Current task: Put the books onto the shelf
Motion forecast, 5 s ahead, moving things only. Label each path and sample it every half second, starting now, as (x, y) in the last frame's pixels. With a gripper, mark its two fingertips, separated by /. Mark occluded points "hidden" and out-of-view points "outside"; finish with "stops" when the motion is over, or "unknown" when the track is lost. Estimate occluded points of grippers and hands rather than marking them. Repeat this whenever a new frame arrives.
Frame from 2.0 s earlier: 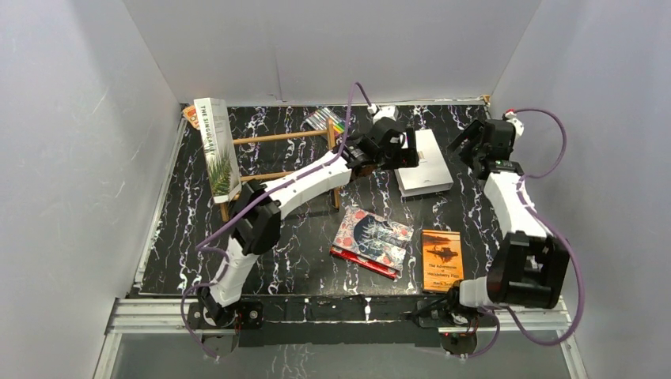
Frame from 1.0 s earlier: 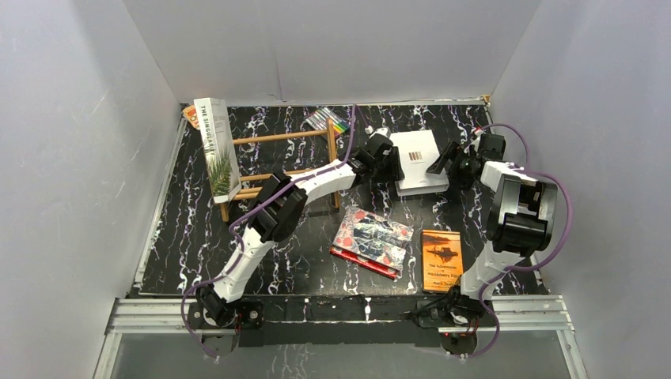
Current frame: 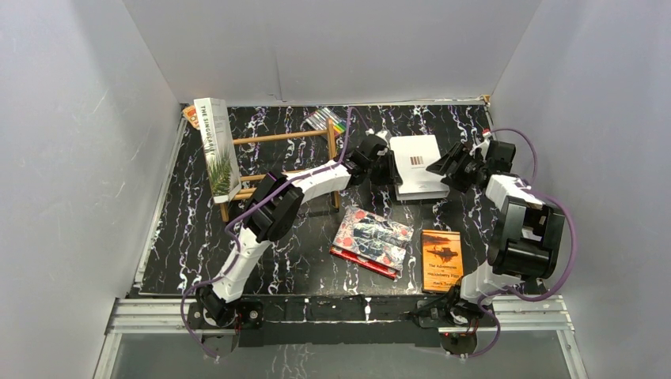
white Afternoon Tea book: (418, 166) (416, 169) (415, 168) (416, 168) (419, 168) (419, 169) (416, 172) (408, 182) (401, 194) (394, 200) (393, 200)
robot's left gripper: (397, 184)/(402, 184) (396, 185)/(397, 185) (384, 185)/(399, 181) (396, 178)/(398, 177) (398, 177)/(400, 176) (402, 173)/(403, 173) (403, 174)/(404, 174) (405, 192)/(407, 192) (385, 208)/(387, 208) (362, 229)/(364, 229) (358, 212)/(377, 210)
robot's right gripper: (429, 167)/(442, 179) (435, 174)/(451, 185) (429, 181)/(445, 194) (430, 181)/(443, 192) (430, 182)/(444, 195) (430, 180)/(442, 193) (425, 186)/(435, 200) (418, 190)/(428, 203) (412, 201)/(424, 213) (408, 203)/(420, 216) (407, 204)/(418, 217)

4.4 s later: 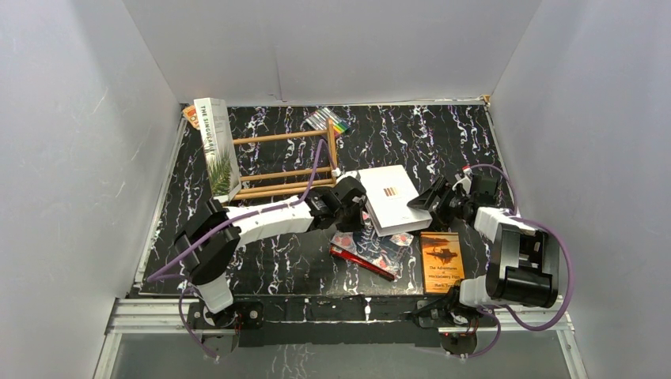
white Afternoon Tea book: (394, 200) (393, 200) (391, 201) (390, 201) (391, 192) (396, 169) (397, 137) (385, 113) (372, 93) (371, 88) (369, 84)
robot's left gripper: (364, 228)/(366, 228) (357, 215)/(375, 213) (366, 209)/(386, 205) (363, 220)/(372, 217) (355, 221)/(367, 218) (351, 185)/(376, 182) (355, 123)/(383, 116) (359, 90)/(389, 80) (337, 83)/(365, 68) (327, 87)/(349, 70) (333, 83)/(348, 70)
robot's right gripper: (409, 203)/(421, 216) (407, 204)/(418, 217) (406, 205)/(417, 218) (405, 203)/(412, 215) (405, 201)/(408, 207) (419, 174)/(426, 177) (407, 155)/(419, 154) (386, 133)/(400, 127) (374, 119)/(387, 110) (371, 116)/(381, 106) (368, 115)/(376, 106)

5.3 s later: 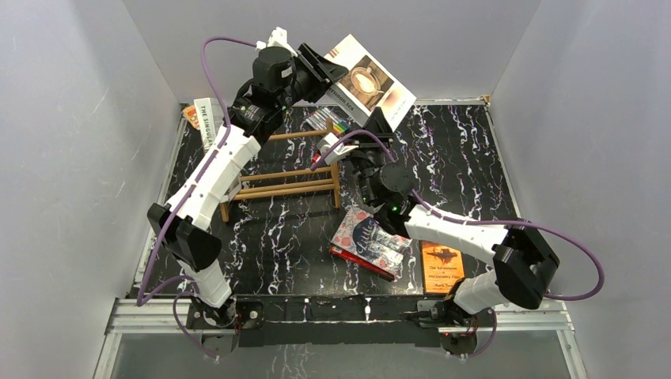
white Afternoon Tea book: (368, 83) (354, 85) (327, 68) (301, 93) (275, 118) (255, 140) (247, 154) (241, 156) stops
robot's left gripper: (335, 79)/(344, 69) (327, 81)/(337, 71) (298, 62)/(310, 53) (257, 64)/(273, 57) (238, 95)/(256, 89) (238, 119)/(256, 117) (230, 128)/(247, 127) (220, 130)/(235, 128) (220, 131)/(236, 130) (220, 134)/(235, 133) (214, 135)/(236, 133)
robot's right gripper: (367, 115)/(375, 107) (358, 129)/(372, 112) (356, 142)/(381, 120) (360, 153)/(387, 137) (370, 180)/(397, 171) (374, 188)/(400, 180) (373, 193)/(399, 185) (372, 192)/(398, 185) stops

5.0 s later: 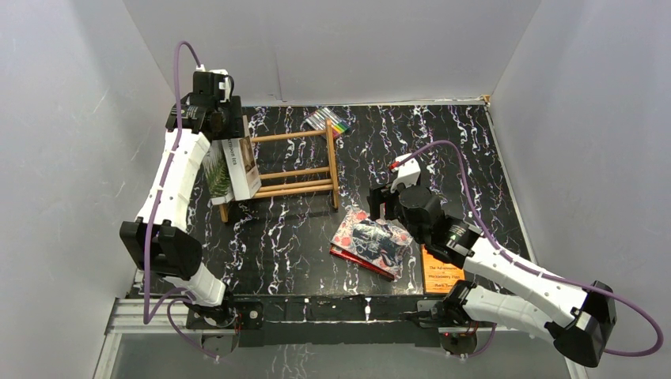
robot's left gripper: (214, 135)/(236, 133) (218, 126)/(244, 122) (248, 140)/(267, 134) (255, 160)/(275, 153) (252, 167)/(273, 161) (263, 164)/(283, 159) (272, 158)/(293, 152) (286, 208)/(310, 198) (315, 240)/(338, 232) (315, 249)/(335, 238) (315, 248)/(335, 236)
robot's right gripper: (369, 196)/(394, 188) (369, 196)/(394, 188) (368, 196)/(393, 188) (368, 196)/(393, 188) (370, 199)/(395, 192) (374, 207)/(399, 201) (374, 227)/(400, 220) (377, 230)/(403, 232) (406, 226)/(424, 236) (404, 243)/(410, 245) (402, 241)/(415, 249)

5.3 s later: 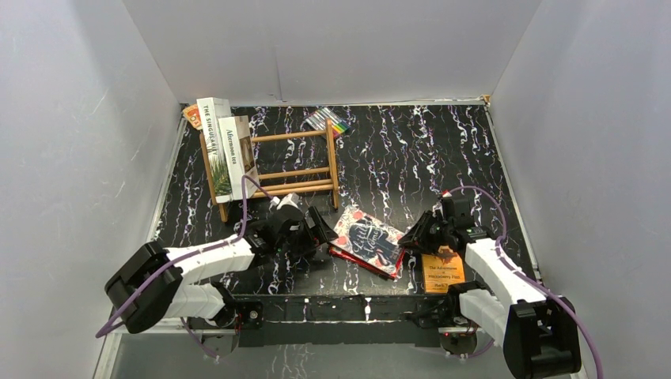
floral Little Women book: (368, 240) (366, 243) (364, 246) (365, 246) (362, 246) (355, 247) (354, 245) (352, 234) (351, 216) (355, 200) (362, 186)
robot's left gripper: (316, 246)/(337, 235) (315, 250)/(335, 236) (323, 241)/(338, 229) (323, 241)/(336, 229) (326, 241)/(337, 233) (329, 237)/(336, 231) (332, 232)/(335, 228) (325, 213)/(329, 211) (335, 197)/(338, 195) (340, 170)/(341, 167) (338, 163)/(339, 160)
robot's right gripper: (400, 242)/(404, 245) (395, 255)/(395, 255) (400, 238)/(414, 248) (382, 228)/(401, 231) (375, 242)/(389, 243) (368, 246)/(377, 248) (364, 244)/(376, 247) (364, 223)/(382, 227) (361, 203)/(373, 206) (363, 189)/(363, 195) (368, 184)/(366, 184)

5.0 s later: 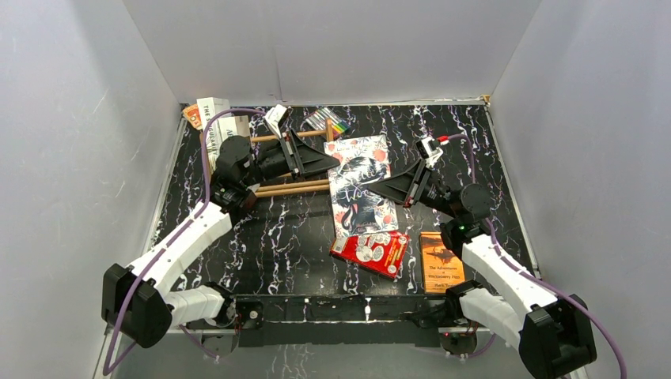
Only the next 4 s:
floral Little Women book: (362, 186) (359, 183) (356, 180) (348, 177) (294, 158) (267, 158) (261, 160) (256, 159) (253, 160)
robot's left gripper: (338, 163)/(339, 160) (336, 173)/(338, 164) (350, 189)/(350, 186) (340, 184)/(342, 182) (280, 160)/(287, 159) (258, 161)/(267, 161) (254, 157)/(262, 156) (248, 159)/(256, 158) (248, 162)/(255, 161)
robot's right gripper: (368, 184)/(366, 184) (366, 184)/(365, 185) (364, 177)/(363, 177) (364, 175)/(365, 176) (369, 177)/(382, 181) (371, 180)/(386, 184) stops

